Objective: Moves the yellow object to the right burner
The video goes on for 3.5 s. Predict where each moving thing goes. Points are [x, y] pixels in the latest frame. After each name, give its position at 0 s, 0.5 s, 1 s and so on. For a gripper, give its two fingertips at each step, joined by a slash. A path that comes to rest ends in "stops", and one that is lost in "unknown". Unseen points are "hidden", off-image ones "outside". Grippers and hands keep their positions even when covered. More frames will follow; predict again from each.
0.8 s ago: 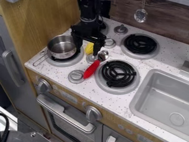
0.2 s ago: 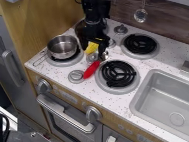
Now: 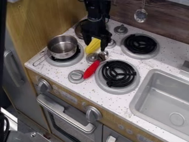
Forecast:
yellow toy corn cob: [93, 46] [93, 46] [96, 47] [101, 52] [107, 57] [112, 61] [115, 66] [118, 71]
black robot gripper: [88, 45]/[102, 51] [85, 42]/[100, 48] [87, 43]/[100, 49] [93, 49]/[106, 54] [100, 55]/[113, 60] [106, 60]/[118, 65] [108, 60]/[123, 66] [110, 59]/[127, 67]

